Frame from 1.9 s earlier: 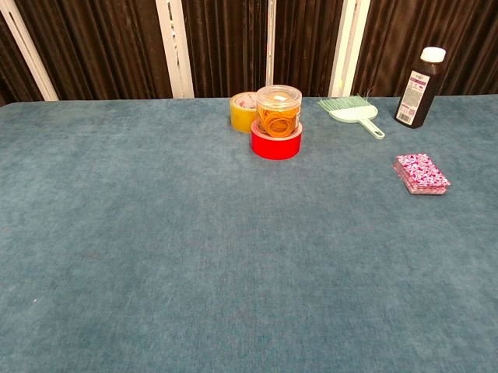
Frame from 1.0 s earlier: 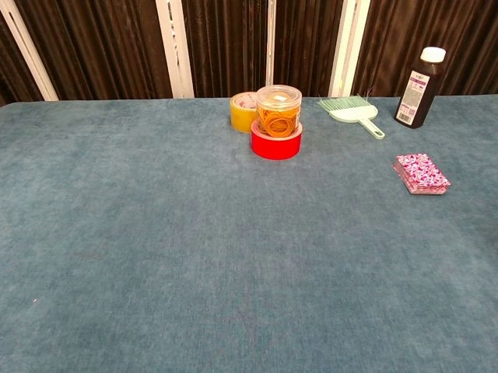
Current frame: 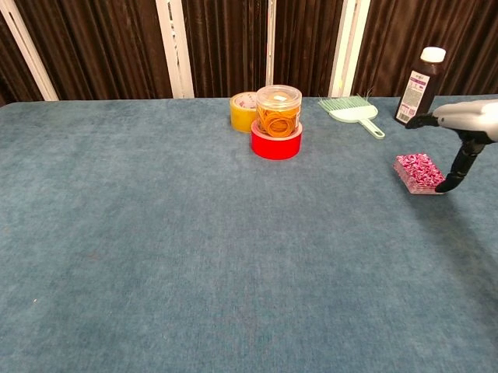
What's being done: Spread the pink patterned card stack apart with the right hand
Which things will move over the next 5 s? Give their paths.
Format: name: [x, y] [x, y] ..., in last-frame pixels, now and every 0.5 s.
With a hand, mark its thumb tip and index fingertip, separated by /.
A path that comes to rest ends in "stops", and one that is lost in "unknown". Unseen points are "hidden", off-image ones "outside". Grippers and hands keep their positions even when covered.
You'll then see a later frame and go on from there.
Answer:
pink patterned card packet: [422, 171] [422, 171] [422, 171] [422, 172] [423, 173] [423, 174] [412, 166] [398, 184] [388, 215] [383, 232] [383, 232]
right robot hand: [437, 190]/[406, 127] [431, 196]/[405, 138] [428, 198]/[406, 145] [424, 195]/[407, 152] [422, 193]/[409, 157] [420, 194]/[409, 158] [414, 185]/[399, 145] [405, 210]/[382, 164] [397, 243]/[369, 193] [393, 260]/[357, 200] [399, 221]/[361, 164]

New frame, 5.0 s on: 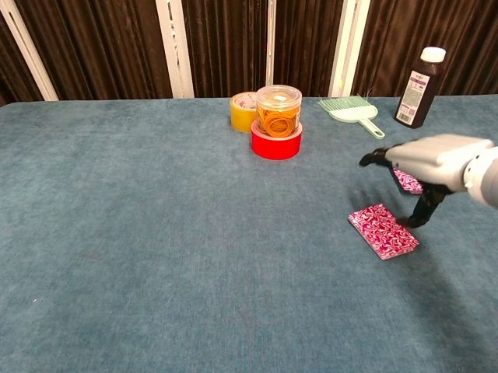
thin pink patterned card packet: [416, 176] [416, 176] [416, 176] [416, 176] [417, 176] [416, 172] [410, 165] [416, 167] [472, 193] [467, 217] [465, 222]
pink patterned playing card: [416, 176] [416, 176] [416, 176] [416, 176] [417, 176] [416, 173] [409, 168] [398, 179] stops
right robot hand: [399, 221]/[361, 164] [437, 192]/[408, 141] [426, 196]/[403, 149] [421, 197]/[399, 152] [422, 194]/[404, 158] [421, 191]/[405, 156] [416, 184]/[399, 148] [427, 190]/[403, 148] [487, 218]/[456, 172] [496, 233]/[459, 173] [496, 235]/[467, 175]

